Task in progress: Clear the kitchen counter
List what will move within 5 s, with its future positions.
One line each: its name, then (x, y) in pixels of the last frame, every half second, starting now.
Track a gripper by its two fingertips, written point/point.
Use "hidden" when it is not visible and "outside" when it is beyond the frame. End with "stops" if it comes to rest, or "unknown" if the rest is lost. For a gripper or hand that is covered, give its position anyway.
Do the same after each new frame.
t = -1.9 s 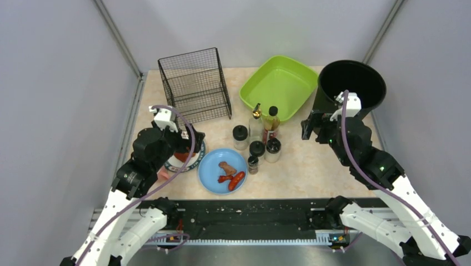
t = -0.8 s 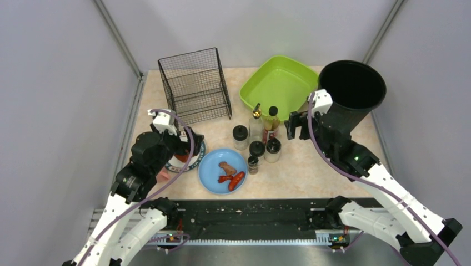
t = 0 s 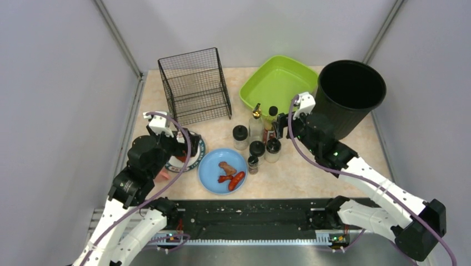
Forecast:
sauce bottle with red label: (272, 126) (272, 126) (272, 126) (275, 127) (277, 127) (282, 127) (291, 126) (292, 130) (272, 138) (247, 144) (230, 144)
robot's left gripper: (178, 132)/(199, 135) (175, 132)/(197, 135) (175, 132)/(197, 135) (175, 132)/(197, 135) (176, 133)/(197, 135) (176, 133)/(198, 135) (187, 133)/(207, 141) (205, 134)/(218, 149) (216, 133)/(224, 150) (222, 131)/(229, 148) (222, 128)/(228, 147)
robot's right gripper: (273, 121)/(290, 115) (267, 118)/(283, 113) (265, 117)/(277, 112) (269, 115)/(274, 113) (272, 115)/(277, 114) (282, 116)/(288, 114) (294, 113)/(300, 111) (296, 110)/(302, 107) (270, 120)/(274, 115) (240, 128)/(243, 122) (224, 125)/(226, 120)

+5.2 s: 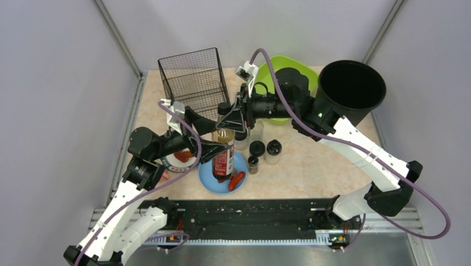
sauce bottle with red label: (224, 144) (220, 143) (220, 143) (218, 132) (213, 104) (210, 76) (209, 54) (209, 42) (204, 49) (198, 62) (204, 65)
robot's left gripper: (223, 125)/(229, 144) (227, 127)/(231, 141) (227, 127)/(231, 141) (222, 122)/(230, 132) (209, 92)/(223, 97) (205, 64)/(222, 66) (199, 40)/(217, 40) (198, 27)/(215, 26) (181, 34)/(196, 30) (187, 52)/(202, 48) (195, 54)/(210, 50)
robot's right gripper: (217, 124)/(219, 119) (213, 124)/(215, 119) (213, 123)/(216, 118) (236, 115)/(245, 100) (261, 121)/(274, 108) (279, 128)/(292, 116) (286, 134)/(299, 123) (285, 140)/(297, 128) (283, 140)/(296, 129) (280, 142)/(292, 130) (283, 144)/(295, 132)

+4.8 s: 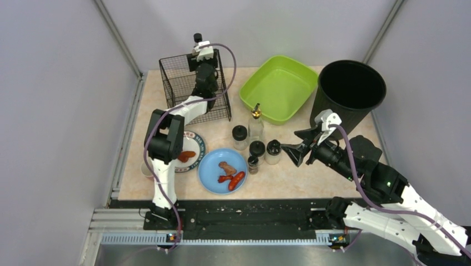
sauce bottle with red label: (202, 64) (208, 68) (209, 70) (209, 71) stops
robot's left gripper: (191, 54)/(206, 51) (199, 60)/(213, 57) (197, 62)/(212, 58) (197, 63)/(211, 59) (197, 64)/(211, 60) (195, 65)/(211, 60) (195, 65)/(211, 60) (195, 65)/(213, 61) (193, 57)/(214, 55) (186, 46)/(210, 43) (191, 66)/(213, 63)
robot's right gripper: (281, 144)/(293, 132) (284, 144)/(297, 132) (285, 144)/(297, 132) (283, 145)/(296, 133) (284, 145)/(296, 133) (285, 145)/(297, 133) (285, 145)/(297, 133) (285, 144)/(299, 132) (278, 143)/(295, 131) (265, 136)/(282, 126) (253, 125)/(271, 117)

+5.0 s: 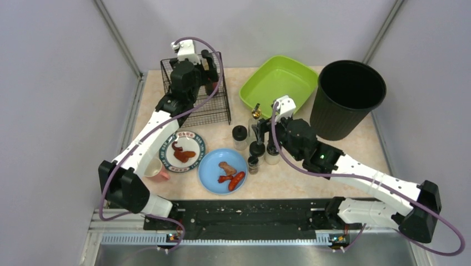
clear glass bottle with gold spout: (256, 126) (256, 126) (256, 126) (258, 122) (260, 117) (259, 103) (250, 101) (242, 104) stops
robot's left gripper: (191, 68)/(214, 65) (194, 91)/(215, 87) (198, 110)/(217, 107) (205, 116)/(223, 115) (213, 110)/(230, 115) (224, 102)/(239, 115) (228, 91)/(243, 110) (235, 88)/(249, 107) (238, 89)/(251, 105) (242, 90)/(251, 101) (241, 89)/(251, 100)
robot's right gripper: (253, 125)/(271, 117) (248, 122)/(265, 115) (252, 117)/(258, 115) (254, 116)/(260, 113) (255, 106)/(262, 103) (254, 86)/(261, 82) (244, 84)/(251, 79) (235, 91)/(241, 87) (233, 91)/(239, 86) (232, 90)/(238, 85) (238, 87)/(254, 77)

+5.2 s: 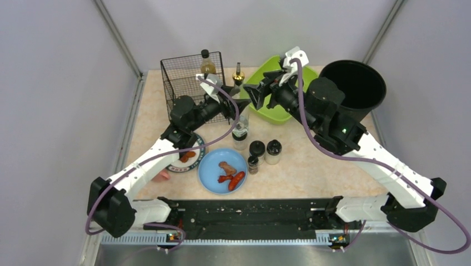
clear glass bottle with gold spout: (239, 103) (228, 81) (210, 65) (191, 55) (189, 52) (188, 54) (186, 61) (184, 71) (184, 74) stops
robot's left gripper: (240, 88)/(250, 98) (224, 66)/(238, 73) (201, 50)/(217, 53) (179, 41)/(195, 40) (177, 35)/(192, 34) (176, 35)/(191, 34) (170, 42)/(185, 39) (173, 54)/(187, 52) (175, 66)/(188, 64) (174, 68)/(186, 64) (169, 70)/(189, 66)
robot's right gripper: (245, 85)/(262, 74) (268, 103)/(286, 94) (274, 117)/(290, 107) (273, 121)/(289, 110) (269, 124)/(284, 113) (266, 125)/(281, 113) (265, 127)/(280, 115) (264, 127)/(279, 116) (263, 129)/(278, 117) (264, 130)/(280, 117) (267, 133)/(283, 121)

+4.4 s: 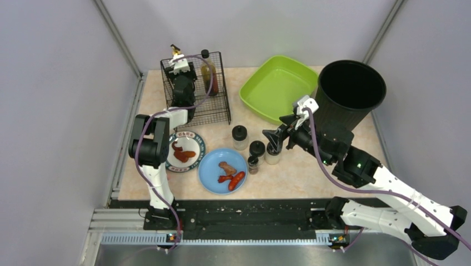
robot's left gripper: (174, 68)/(186, 64) (169, 71)/(189, 66) (165, 65)/(186, 60) (162, 66)/(184, 60) (176, 87)/(197, 83) (210, 112)/(230, 114) (212, 130)/(231, 134) (213, 134)/(231, 138) (210, 137)/(228, 139) stops
robot's right gripper: (264, 130)/(279, 118) (266, 133)/(282, 120) (271, 133)/(288, 120) (272, 127)/(291, 116) (272, 130)/(291, 121) (267, 139)/(285, 131) (267, 143)/(285, 137) (269, 150)/(287, 145) (268, 149)/(285, 145) (270, 148)/(282, 145) (276, 147)/(289, 143)

